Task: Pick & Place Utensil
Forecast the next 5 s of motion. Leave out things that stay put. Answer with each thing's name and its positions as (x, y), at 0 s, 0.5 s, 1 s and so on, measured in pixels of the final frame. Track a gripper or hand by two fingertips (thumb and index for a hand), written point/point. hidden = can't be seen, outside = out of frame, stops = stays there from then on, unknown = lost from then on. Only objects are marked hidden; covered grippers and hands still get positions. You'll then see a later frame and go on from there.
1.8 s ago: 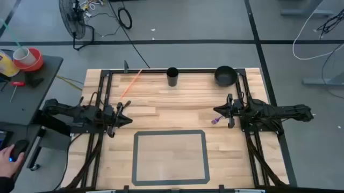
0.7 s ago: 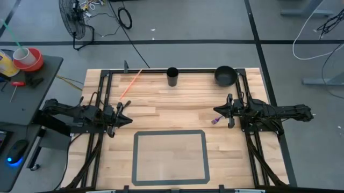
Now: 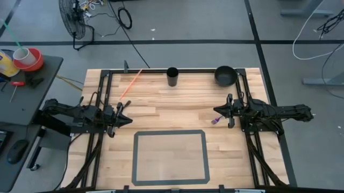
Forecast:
black bowl: (226, 76) (226, 76) (226, 76) (226, 76) (226, 76) (226, 76) (226, 76) (226, 77) (226, 77) (224, 79) (214, 89)
robot's right gripper: (213, 109)/(213, 109) (214, 106)/(214, 106) (220, 97)/(220, 96) (215, 88)/(215, 88) (214, 82)/(221, 79) (215, 79)/(224, 76) (213, 81)/(220, 79) (215, 81)/(219, 80) (217, 82)/(219, 81) (217, 85)/(217, 85) (206, 93)/(206, 93)

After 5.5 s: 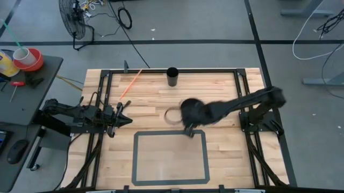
black bowl: (192, 110) (176, 135) (167, 152) (168, 155) stops
robot's right gripper: (187, 122)/(187, 122) (172, 155)/(172, 155) (173, 165)/(173, 164) (173, 169)/(173, 169) (174, 172)/(174, 171) (170, 172)/(169, 168) (182, 136)/(184, 131) (212, 117)/(217, 116) (217, 115)/(225, 116) (217, 115)/(224, 116) (216, 115)/(221, 116)

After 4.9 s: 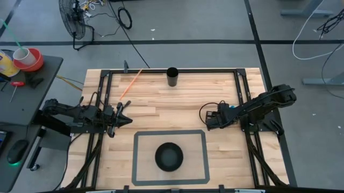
iridescent fork: (223, 115) (221, 115) (217, 120) (215, 128) (214, 130) (208, 127) (189, 128) (166, 140) (163, 151) (163, 156) (163, 157)
robot's right gripper: (216, 115)/(221, 116) (216, 117)/(219, 117) (216, 125)/(218, 125) (214, 131)/(216, 131) (214, 131)/(216, 131) (214, 130)/(214, 130) (188, 124)/(188, 124) (162, 144)/(162, 144) (162, 151)/(163, 151) (162, 157)/(162, 157) (162, 158)/(162, 157)

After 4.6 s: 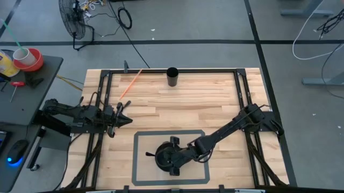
robot's right gripper: (162, 158)/(162, 157) (162, 157)/(162, 157) (162, 157)/(162, 156) (160, 158)/(160, 158) (163, 157)/(163, 157) (163, 158)/(163, 156) (164, 159)/(164, 156) (164, 159)/(164, 155) (159, 154)/(159, 148) (160, 124)/(164, 111) (168, 92)/(176, 82)

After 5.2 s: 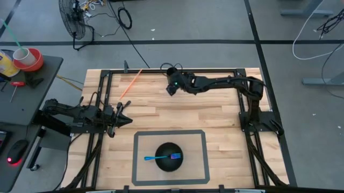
black cup: (173, 77) (172, 76) (170, 75) (168, 75) (167, 75) (165, 75) (163, 77) (173, 101) (193, 128) (199, 136) (199, 135)
human hand: outside outside (188, 192)/(197, 185) (186, 192)/(195, 183) (183, 192)/(192, 181) (182, 191)/(190, 180) outside outside outside outside outside
robot's right gripper: (170, 84)/(180, 77) (170, 81)/(180, 74) (168, 78)/(178, 71) (165, 79)/(173, 70) (163, 76)/(171, 67) (162, 76)/(169, 68) (160, 79)/(166, 71) (172, 104)/(175, 93) (195, 133)/(193, 120) (201, 141)/(199, 128) (201, 141)/(198, 129)

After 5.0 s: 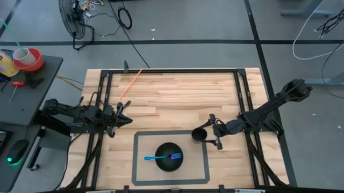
robot's left gripper: (133, 121)/(132, 121) (133, 121)/(132, 122) (133, 121)/(132, 122) (132, 121)/(132, 121) (132, 120)/(131, 120) (132, 114)/(132, 115) (132, 108)/(132, 109) (133, 100)/(135, 103) (127, 100)/(131, 103) (121, 108)/(126, 110) (116, 113)/(121, 115)
robot's right gripper: (201, 141)/(198, 129) (200, 143)/(197, 128) (200, 145)/(196, 130) (198, 144)/(196, 129) (201, 144)/(198, 130) (208, 141)/(206, 127) (219, 118)/(222, 106) (201, 102)/(205, 90) (194, 98)/(198, 86) stops

